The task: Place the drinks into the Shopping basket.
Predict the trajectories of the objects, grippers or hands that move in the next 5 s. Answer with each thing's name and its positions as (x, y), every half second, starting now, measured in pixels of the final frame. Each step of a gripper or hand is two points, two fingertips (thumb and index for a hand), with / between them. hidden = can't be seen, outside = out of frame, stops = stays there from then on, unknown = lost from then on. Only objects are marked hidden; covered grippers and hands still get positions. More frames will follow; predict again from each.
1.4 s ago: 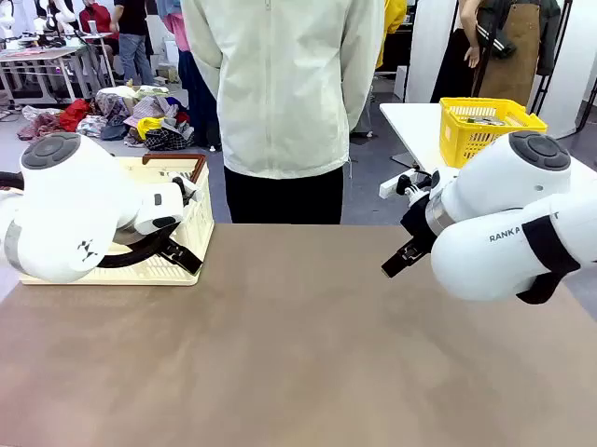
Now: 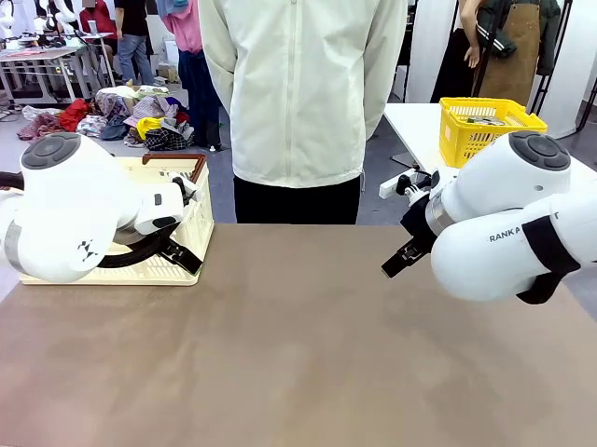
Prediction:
green soda can: (493, 140) (493, 140) (493, 140) (493, 140) (493, 140) (493, 140) (493, 140) (493, 140) (493, 140) (500, 97) (498, 88)
hand on the left: outside outside outside outside outside outside (261, 217)/(256, 223) (284, 219)/(277, 225) (296, 218)/(291, 225) (291, 217)/(287, 224) (279, 219)/(272, 224)
hand on the right: outside outside outside outside outside outside (360, 195)/(362, 201) (423, 131)/(432, 131) (479, 105)/(492, 105) (497, 82)/(511, 76) (496, 82)/(517, 70)
robot's left gripper: (195, 273)/(165, 254) (202, 280)/(172, 263) (198, 245)/(165, 249) outside outside outside stops
robot's right gripper: (417, 253)/(386, 274) (423, 265)/(392, 285) (460, 280)/(427, 267) outside outside outside stops

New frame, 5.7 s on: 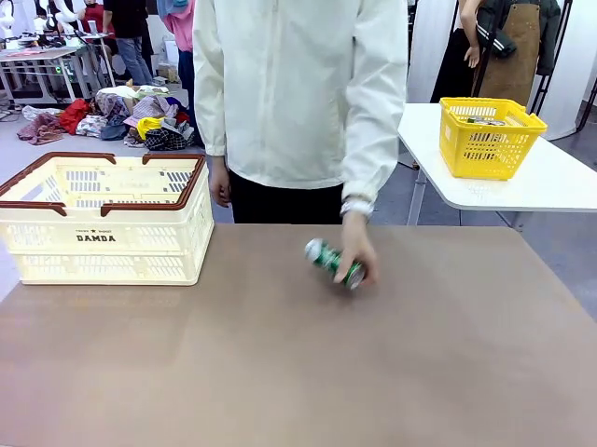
green soda can: (335, 263) (323, 285) (310, 307) (300, 325) stops
hand on the left: (228, 200)/(227, 207) (229, 198)/(229, 204) (231, 195)/(231, 201) (236, 195)/(236, 202) (253, 205)/(254, 211) (261, 206)/(262, 213) (254, 205)/(254, 212) (248, 205)/(246, 211) outside outside (243, 215)/(241, 222)
hand on the right: (338, 280)/(366, 284) (330, 281)/(360, 287) (322, 281)/(354, 289) (326, 263)/(354, 271) (370, 213)/(376, 216) (383, 216)/(388, 220) (365, 211)/(371, 216) (351, 211)/(357, 216) (357, 207)/(362, 211) (358, 196)/(360, 201) (358, 204)/(361, 210)
robot's left gripper: outside outside outside outside (102, 164)/(83, 199) (246, 265)/(208, 260) (258, 280)/(220, 270) (260, 277)/(227, 264) (270, 291)/(275, 261) (273, 295)/(300, 262) (277, 298)/(302, 264)

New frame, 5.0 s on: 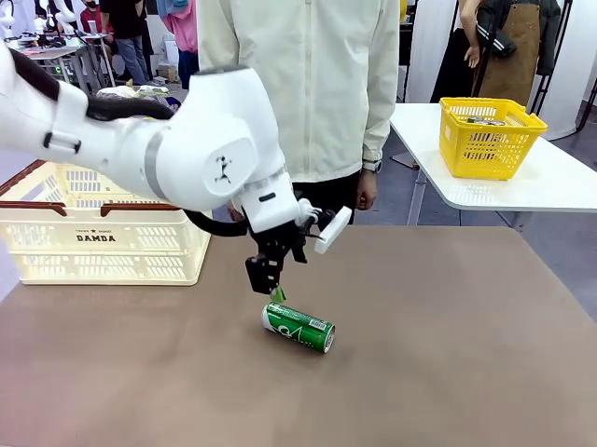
green soda can: (298, 327) (298, 327) (300, 326) (299, 329) (298, 329) (295, 324) (298, 266) (276, 211) (233, 182) (128, 137) (46, 138)
hand on the right: (358, 204)/(361, 210) (356, 211)/(360, 216) (356, 213)/(360, 218) (354, 216)/(359, 221) (353, 216)/(358, 221) stops
robot's left gripper: (277, 298)/(302, 264) (280, 335)/(302, 300) (287, 356)/(309, 324) (290, 355)/(309, 325) (296, 351)/(307, 333) (294, 351)/(305, 333) (313, 304)/(318, 285) (293, 250)/(293, 230) (292, 253)/(293, 233) (145, 158)/(135, 147) (63, 155)/(39, 152)

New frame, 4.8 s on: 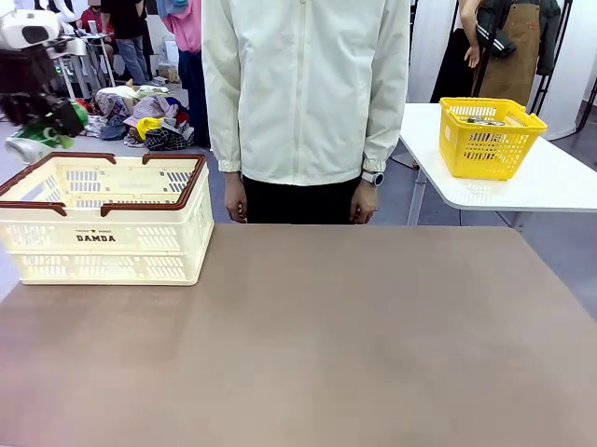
green soda can: (47, 132) (45, 147) (58, 166) (71, 184) (84, 203) (86, 207) (87, 212) (105, 244) (111, 254) stops
hand on the left: (244, 215)/(244, 223) (244, 215)/(244, 223) (245, 215)/(245, 223) (246, 215)/(246, 223) (246, 215)/(246, 223) (246, 215)/(246, 223) (246, 215)/(246, 223) (247, 215)/(247, 223) (280, 219)/(275, 226) (317, 221)/(310, 229) (311, 218)/(306, 226)
hand on the right: (350, 219)/(355, 223) (350, 219)/(355, 223) (350, 219)/(356, 223) (351, 219)/(357, 223) (352, 219)/(357, 223) (352, 219)/(357, 223) (352, 219)/(357, 223) (353, 218)/(358, 223) (376, 184)/(384, 187) (444, 112)/(456, 112) (467, 115)/(484, 114)
robot's left gripper: (75, 152)/(56, 147) (72, 159)/(48, 156) (73, 161)/(50, 158) (96, 191)/(75, 190) (105, 211)/(85, 211) (107, 222)/(88, 222) (107, 224)/(88, 224) (113, 220)/(80, 219) (115, 215)/(78, 214) (110, 151)/(72, 161) (29, 89)/(30, 129)

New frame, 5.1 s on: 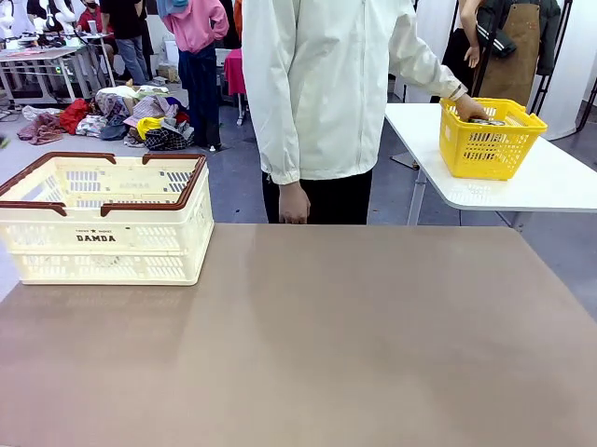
green soda can: (473, 139) (471, 77) (412, 177) (354, 277) (330, 317) stops
hand on the left: (308, 217)/(303, 225) (301, 217)/(297, 225) (272, 202)/(269, 210) (243, 187)/(242, 194) (231, 187)/(231, 194) (245, 203)/(246, 211) (262, 205)/(262, 213) (266, 206)/(266, 214) (270, 212)/(268, 220) stops
hand on the right: (468, 120)/(486, 119) (469, 72)/(482, 59) (405, 178)/(431, 170) (341, 284)/(379, 281) (317, 311)/(360, 322) (357, 231)/(371, 237) (378, 216)/(385, 220) (385, 211)/(391, 215) (379, 203)/(384, 206) (450, 136)/(458, 137) (486, 105)/(496, 102)
robot's left gripper: outside/(6, 145) outside outside outside outside outside (117, 81)/(122, 135) (270, 172)/(247, 219) (274, 191)/(248, 235) (310, 206)/(276, 243) (375, 266)/(324, 286)

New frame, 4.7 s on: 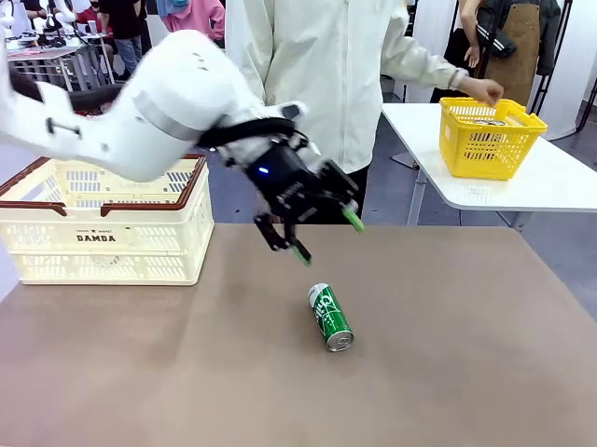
blue drink can: (480, 142) (480, 127) (490, 106) (481, 131) (406, 219) (392, 244) (397, 270) (403, 296) (406, 312) stops
hand on the left: (273, 214)/(270, 222) (273, 216)/(268, 223) (272, 217)/(265, 223) (260, 214)/(256, 220) (248, 203)/(248, 210) (245, 197)/(245, 204) (247, 202)/(247, 209) (250, 207)/(250, 215) (257, 209)/(257, 216) (269, 209)/(268, 216) (271, 211)/(271, 218)
hand on the right: (487, 102)/(496, 102) (486, 107)/(496, 101) (487, 103)/(502, 91) (459, 126)/(484, 118) (396, 203)/(418, 212) (380, 217)/(400, 226) (375, 214)/(390, 222) (370, 211)/(380, 217) (375, 214)/(382, 218) (384, 220)/(390, 224) (375, 217)/(379, 222)
robot's left gripper: (361, 233)/(314, 263) (372, 278)/(323, 290) (358, 292)/(311, 291) (360, 290)/(314, 290) (328, 270)/(283, 282) (187, 229)/(124, 235) (157, 242)/(98, 249) (176, 241)/(120, 249) (276, 248)/(222, 253) (341, 283)/(292, 279) (361, 302)/(314, 299)

